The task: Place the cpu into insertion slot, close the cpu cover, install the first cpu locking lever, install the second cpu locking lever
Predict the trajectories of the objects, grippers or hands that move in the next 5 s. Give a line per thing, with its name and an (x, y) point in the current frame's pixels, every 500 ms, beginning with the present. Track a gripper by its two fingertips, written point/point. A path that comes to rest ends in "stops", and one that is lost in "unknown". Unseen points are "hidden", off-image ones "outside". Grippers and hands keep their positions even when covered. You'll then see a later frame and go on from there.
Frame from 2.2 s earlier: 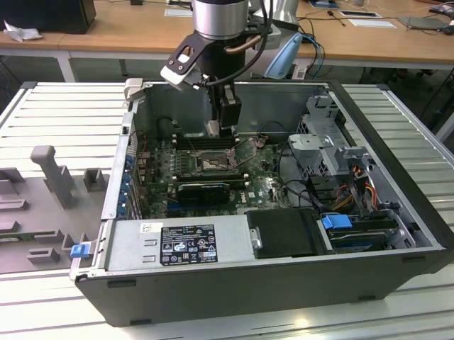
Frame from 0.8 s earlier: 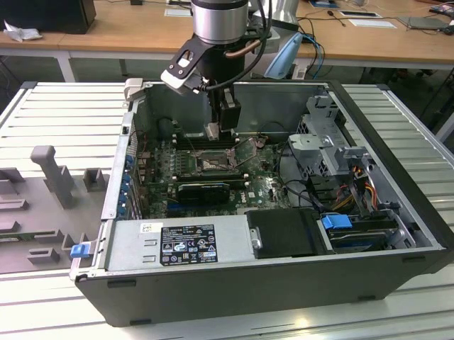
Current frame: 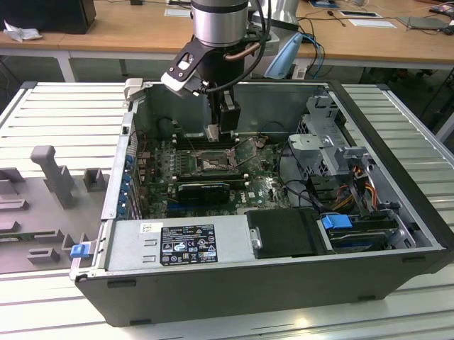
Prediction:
silver CPU chip: (219, 132) (218, 134) (218, 135) (217, 139) (217, 142) (216, 144) stops
gripper: (224, 142)/(218, 127) (223, 143)/(218, 128) (223, 144)/(217, 129) (221, 149)/(216, 134) (220, 152)/(217, 137) (219, 154)/(218, 139) stops

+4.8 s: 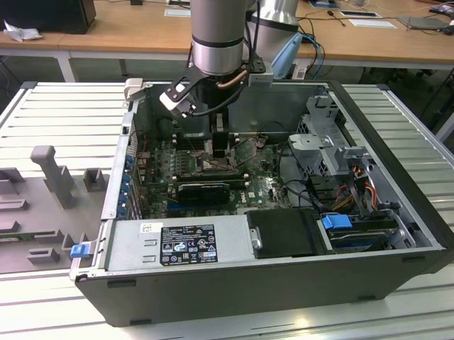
silver CPU chip: (216, 147) (216, 147) (216, 148) (216, 150) (215, 152) (215, 155) (215, 157) stops
gripper: (219, 157)/(218, 143) (218, 157)/(217, 142) (218, 159)/(217, 145) (218, 161)/(216, 147) (217, 167)/(216, 152) stops

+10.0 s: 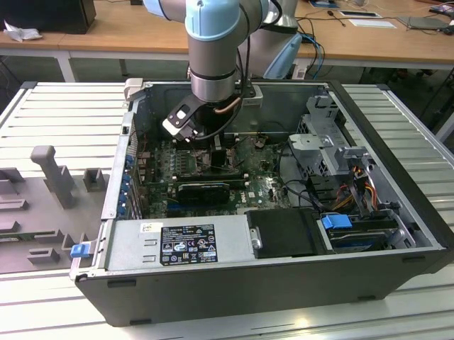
gripper: (216, 172)/(213, 155) (216, 169)/(213, 152) (215, 163)/(214, 157) (215, 158)/(215, 158) (215, 156)/(215, 156) (218, 156)/(218, 156) stops

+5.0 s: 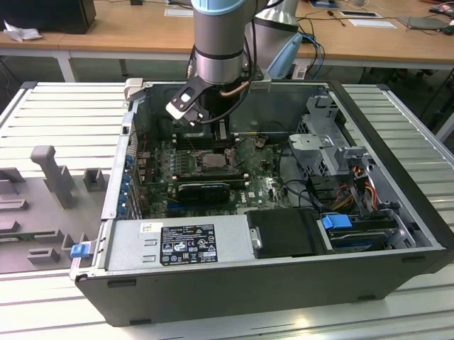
gripper: (219, 153)/(219, 153) (219, 153)/(219, 152) (220, 152)/(220, 151) (220, 149)/(220, 149) (221, 149)/(220, 148) (222, 149)/(222, 148) (223, 146)/(223, 146) (224, 146)/(224, 145) (225, 146)/(225, 145) (228, 145)/(228, 145) (231, 145)/(231, 145)

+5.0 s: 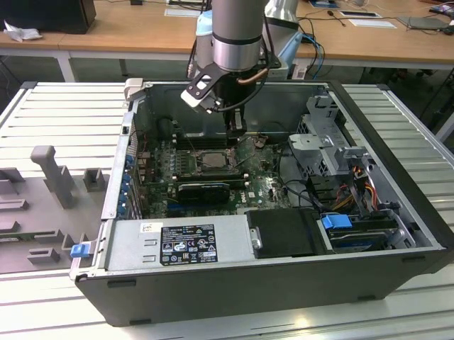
gripper: (231, 145)/(231, 145) (235, 145)/(235, 145) (239, 145)/(239, 145) (243, 143)/(243, 143) (250, 143)/(249, 143) (259, 143)/(259, 143) (264, 144)/(264, 144) (262, 148)/(262, 147) (260, 148)/(260, 148) (258, 148)/(258, 148) (256, 148)/(255, 148)

